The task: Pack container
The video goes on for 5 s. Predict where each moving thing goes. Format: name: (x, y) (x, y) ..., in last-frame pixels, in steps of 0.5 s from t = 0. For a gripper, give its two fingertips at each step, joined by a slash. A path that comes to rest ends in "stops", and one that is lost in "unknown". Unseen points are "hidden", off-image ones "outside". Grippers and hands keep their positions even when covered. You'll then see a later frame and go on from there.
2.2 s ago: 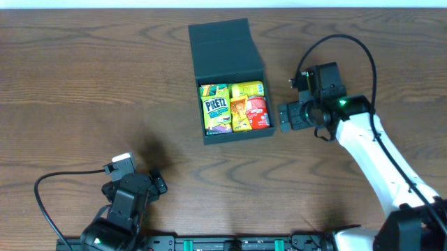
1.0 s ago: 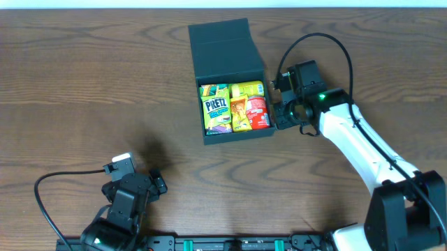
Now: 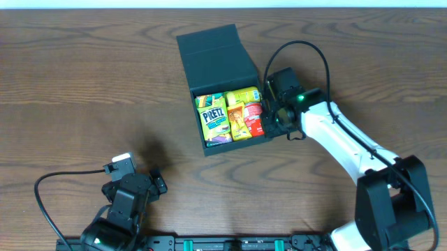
dark green snack box with hinged lid: (224, 91) (227, 93) (227, 102) (228, 109) stops
robot's right gripper: (271, 128)/(271, 128) (266, 139)/(266, 139) (269, 155)/(269, 155) (262, 161)/(265, 161) (251, 168)/(274, 167) (297, 114)/(297, 114) (294, 97)/(294, 97) (287, 95)/(287, 95) (277, 100)/(277, 100) (270, 101)/(270, 101) (263, 92)/(263, 92)

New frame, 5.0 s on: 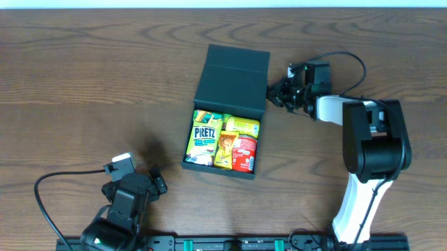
dark green snack box with hinged lid: (227, 112) (227, 111) (224, 107) (221, 104) (220, 114) (220, 132) (220, 135) (220, 139) stops
robot's right gripper: (263, 92)/(263, 92) (261, 85)/(261, 85) (255, 75)/(255, 75) (251, 74)/(251, 74) (250, 64)/(250, 64) (241, 63)/(241, 62) (236, 74)/(236, 74) (219, 131)/(219, 131) (223, 175)/(223, 175) (220, 185)/(220, 185) (217, 183)/(217, 183)

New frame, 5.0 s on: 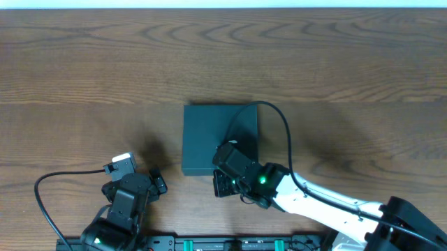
dark green snack box with hinged lid: (220, 139) (218, 122) (213, 105) (213, 105) (213, 105) (213, 105) (215, 104) (225, 100) (234, 97) (235, 96) (240, 96)
robot's right gripper: (217, 183)/(217, 183) (218, 154)/(218, 154) (216, 139)/(216, 139) (193, 142)/(193, 142) (175, 111)/(175, 111) (164, 103)/(164, 103) (169, 105)/(169, 105) (183, 93)/(183, 93) (194, 77)/(194, 77) (192, 76)/(192, 76) (200, 73)/(200, 73)

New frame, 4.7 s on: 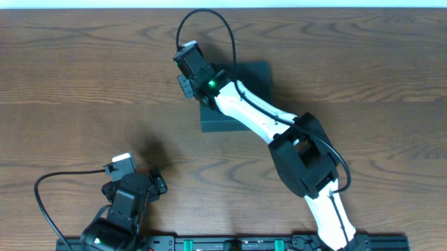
robot's right gripper: (194, 75)/(194, 75) (197, 74)/(197, 74) (265, 51)/(265, 51) (279, 82)/(279, 82) (273, 80)/(273, 80) (308, 52)/(308, 52) (329, 87)/(339, 87) (329, 119)/(371, 116) (325, 123)/(364, 119) (326, 130)/(364, 127) (318, 137)/(353, 137)

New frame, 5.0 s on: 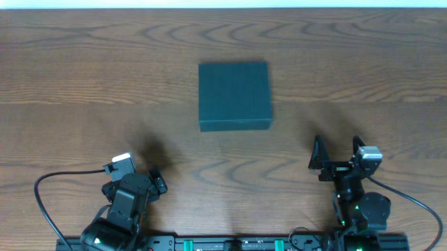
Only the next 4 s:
robot's left gripper: (124, 176)/(156, 166) (124, 176)/(156, 166) (116, 152)/(147, 141) (107, 134)/(144, 131) (113, 139)/(150, 139) stops

